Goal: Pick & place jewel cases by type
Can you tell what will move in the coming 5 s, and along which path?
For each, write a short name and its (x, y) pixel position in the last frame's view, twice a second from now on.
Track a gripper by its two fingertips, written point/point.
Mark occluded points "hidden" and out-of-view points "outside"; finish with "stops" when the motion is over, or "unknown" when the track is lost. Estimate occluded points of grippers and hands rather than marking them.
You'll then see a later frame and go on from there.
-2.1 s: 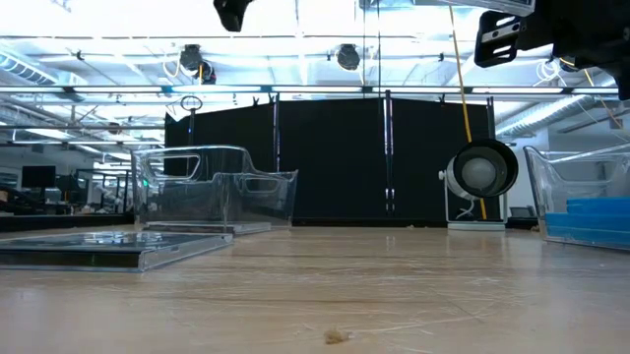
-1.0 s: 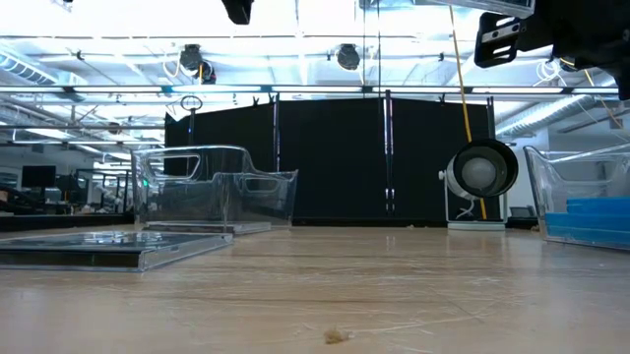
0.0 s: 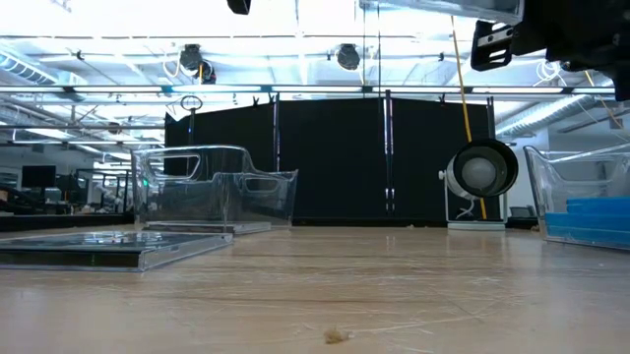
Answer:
clear jewel case with black tray: (443, 4) (423, 5) (424, 6) (424, 7) (423, 7) (422, 8) (420, 9) (403, 22) (330, 73) (256, 124) (199, 169)
robot's left gripper: outside outside outside outside outside outside outside outside outside (193, 72)/(195, 72) (183, 139)/(185, 140)
robot's right gripper: outside outside outside outside/(496, 1) outside/(495, 2) outside/(495, 2) outside/(494, 1) outside/(485, 3) outside outside outside

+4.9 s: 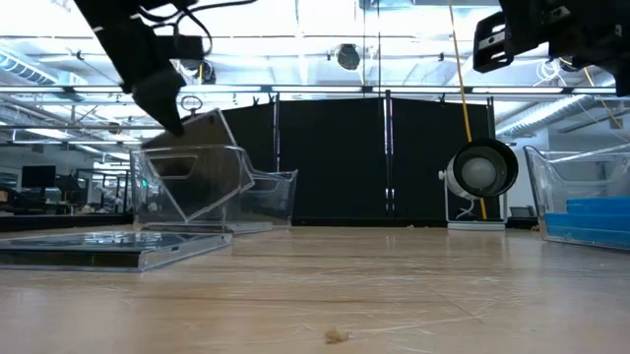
clear jewel case with black tray: (198, 165) (204, 185) (210, 205) (207, 221) (180, 223) (171, 223) (176, 223) (188, 222) (196, 221) (200, 220) (201, 220)
clear jewel case with black tray: (106, 248) (106, 248) (106, 248) (95, 252) (48, 268) (28, 275) stops
clear plastic bin: (215, 191) (214, 191) (214, 191) (199, 189) (144, 177) (126, 172) (137, 174) (163, 181) (178, 184) (186, 185) (187, 185)
robot's left gripper: (180, 133)/(182, 134) (184, 156)/(187, 159) (186, 152)/(194, 159) (195, 151)/(203, 153) (154, 126)/(143, 116) (158, 88)/(155, 86) (31, 86)/(30, 86) (146, 192)/(146, 192) (212, 201)/(212, 201) (149, 121)/(149, 121) outside
robot's right gripper: outside outside/(479, 5) outside/(479, 6) outside/(480, 11) outside/(480, 10) outside/(479, 6) outside/(480, 13) outside/(479, 12) outside/(479, 13) (505, 0)/(480, 16) (505, 2)/(480, 18)

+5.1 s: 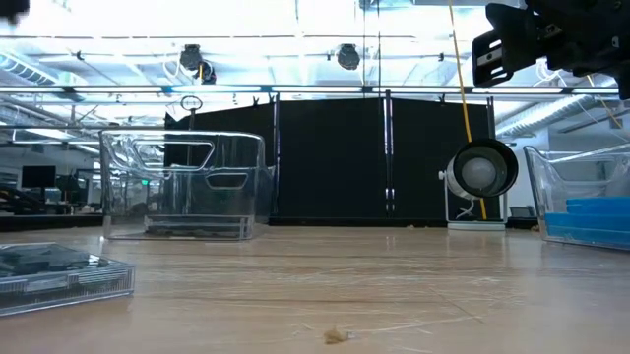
clear jewel case with black tray: (28, 275) (51, 275) (133, 267) (199, 260) (199, 260) (223, 260) (271, 260) (266, 260) (222, 260) (195, 260) (195, 260)
robot's left gripper: outside outside (148, 251)/(148, 251) (250, 206)/(250, 206) (52, 191)/(52, 191) (33, 270)/(32, 270) (201, 237)/(201, 237) (223, 237)/(223, 237) (120, 259)/(119, 259) (218, 154)/(217, 154) (97, 104)/(95, 104)
robot's right gripper: (505, 2)/(480, 18) (505, 2)/(480, 17) (505, 2)/(480, 17) (505, 3)/(480, 18) (506, 7)/(481, 23) (504, 27)/(479, 41) (517, 18)/(486, 28) (408, 191)/(381, 173) (370, 260)/(353, 233) (358, 247)/(338, 219) (357, 231)/(323, 184)

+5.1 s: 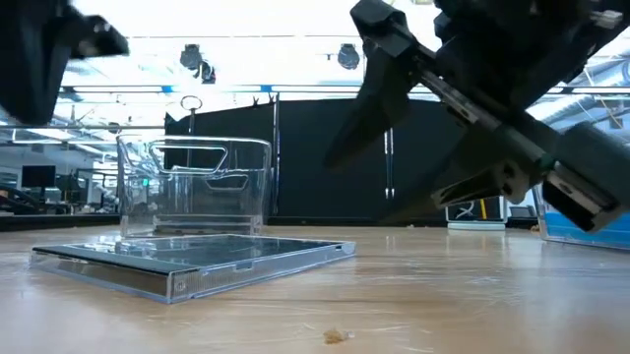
clear jewel case with black tray: (195, 260) (195, 260) (220, 255) (238, 247) (230, 240) (298, 243) (331, 245) (336, 246) (352, 252) (371, 259) (386, 264)
robot's left gripper: (56, 129)/(53, 128) (46, 261)/(42, 262) (140, 260)/(138, 260) (165, 253)/(163, 254) (159, 254)/(159, 254) (202, 231)/(201, 232) (185, 238)/(182, 239) (231, 219)/(231, 221) (242, 221)/(243, 222) (220, 235)/(220, 236) (240, 225)/(241, 227)
robot's right gripper: (355, 229)/(319, 175) (328, 291)/(291, 224) (365, 301)/(325, 246) (322, 258)/(292, 205) (307, 230)/(285, 178) (240, 166)/(227, 105) (291, 213)/(275, 157) (374, 226)/(361, 186) (409, 275)/(395, 252) (482, 192)/(427, 198) (547, 233)/(458, 211)

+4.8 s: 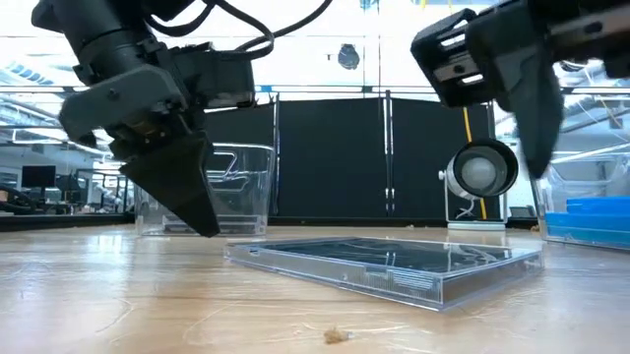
clear jewel case with black tray: (386, 264) (385, 264) (376, 263) (354, 259) (342, 233) (338, 200) (341, 171) (354, 157) (369, 152) (382, 126) (395, 58)
robot's left gripper: (220, 234)/(219, 235) (270, 216)/(271, 216) (265, 225)/(268, 224) (262, 247)/(265, 246) (268, 262)/(271, 261) (266, 264)/(270, 263) (273, 262)/(276, 261) (281, 258)/(284, 257) (279, 259)/(282, 258) (280, 258)/(282, 257) (295, 180)/(297, 176)
robot's right gripper: outside/(505, 185) (516, 288)/(450, 253) (494, 285)/(434, 241) (453, 307)/(410, 259) (411, 256)/(380, 208) (394, 199)/(370, 157) (367, 174)/(354, 135) (367, 188)/(352, 151) (393, 170)/(379, 141) (391, 155)/(389, 152) (419, 34)/(419, 34)

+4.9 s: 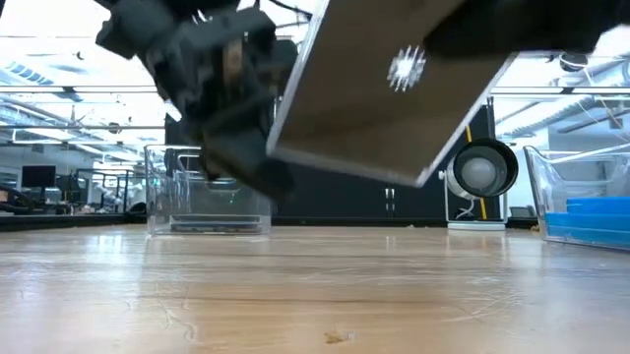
clear jewel case with black tray: (392, 69) (406, 15) (326, 18) (255, 98) (228, 144) (231, 167) (221, 174) (212, 197) (210, 212) stops
robot's left gripper: (292, 209)/(294, 206) (267, 7)/(266, 2) outside outside outside outside outside (184, 2)/(184, 1) (166, 2)/(166, 2) (119, 46)/(119, 46) (143, 88)/(143, 88)
robot's right gripper: (406, 75)/(405, 74) outside (338, 9)/(338, 9) (255, 66)/(255, 66) (235, 159)/(235, 159) (229, 143)/(235, 139) (213, 112)/(223, 112) (213, 66)/(219, 78) outside/(226, 5) outside outside/(448, 17)

